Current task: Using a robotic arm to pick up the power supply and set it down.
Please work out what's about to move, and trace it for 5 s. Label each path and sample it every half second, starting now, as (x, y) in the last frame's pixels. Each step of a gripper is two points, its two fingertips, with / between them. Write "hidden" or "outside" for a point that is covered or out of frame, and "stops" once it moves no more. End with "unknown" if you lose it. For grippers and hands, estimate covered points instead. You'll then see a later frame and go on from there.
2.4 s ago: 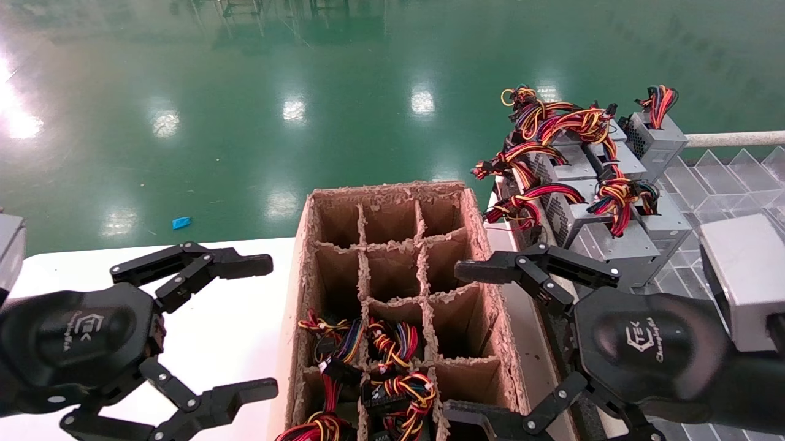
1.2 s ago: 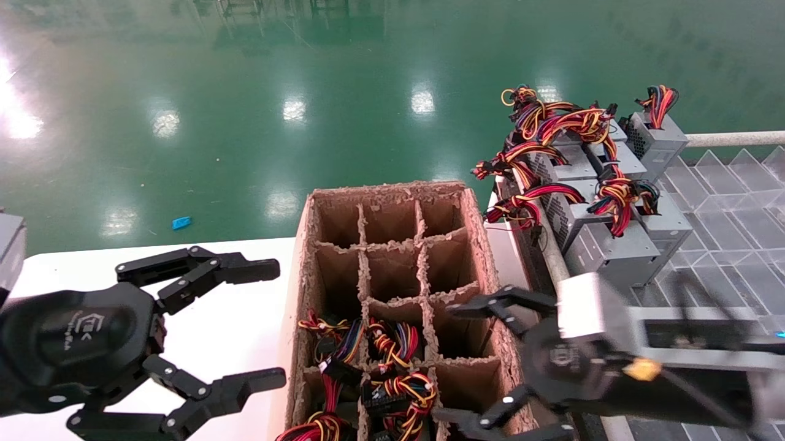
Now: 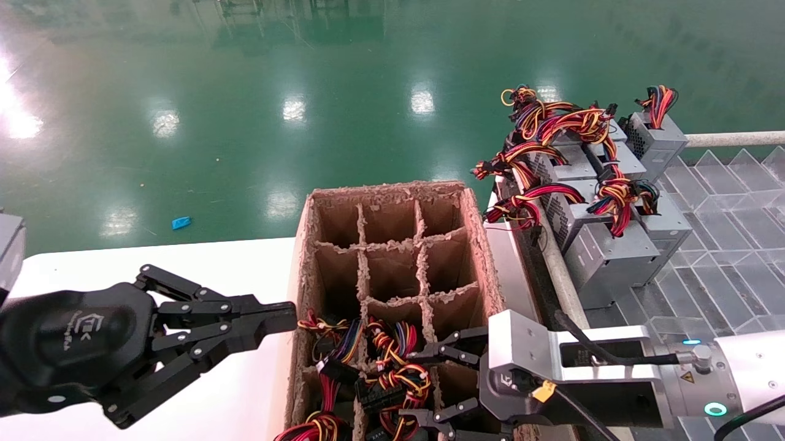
grey power supply with coloured cables: (400, 423) (406, 399) (412, 376) (418, 353) (455, 201) (553, 78) (659, 111) (739, 140) (709, 154) (688, 163) (682, 168)
robot's right gripper: (418, 421)/(422, 371) (416, 406)/(417, 386) (417, 373)/(417, 363) (434, 240)/(432, 230) (496, 66)/(494, 54) outside outside outside outside (780, 70)/(783, 63) (756, 86)/(759, 79)

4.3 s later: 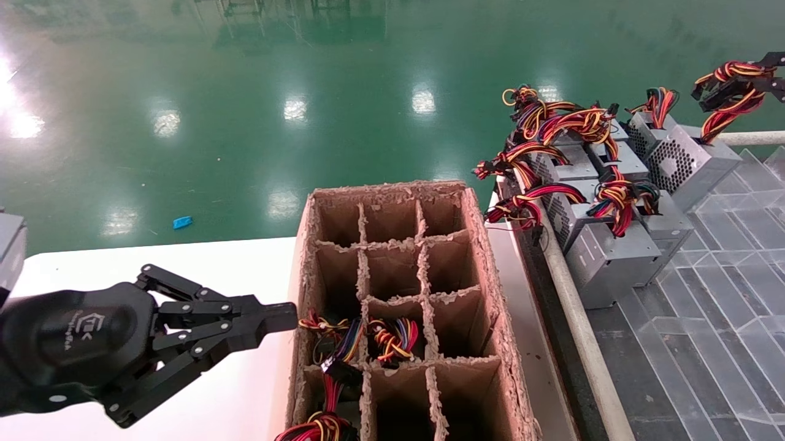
grey power supply with coloured cables: (691, 162) (684, 166) (678, 170) (671, 171) stops
robot's left gripper: (297, 319)/(297, 313) (297, 319)/(297, 313) (297, 319)/(297, 313) (297, 319)/(297, 313) (297, 319)/(297, 313) (297, 319)/(297, 313) (297, 319)/(297, 313) (297, 319)/(297, 312) (296, 331)/(294, 301) (289, 359)/(285, 281) (277, 381)/(274, 267)
robot's right gripper: (780, 68)/(782, 60) (773, 79)/(775, 72) (728, 93)/(730, 87) (695, 113)/(697, 108) (690, 106)/(693, 95) (656, 81)/(675, 47) (620, 96)/(657, 35) (568, 153)/(600, 86) (520, 230)/(542, 157) (480, 350)/(489, 254) (467, 437)/(468, 315)

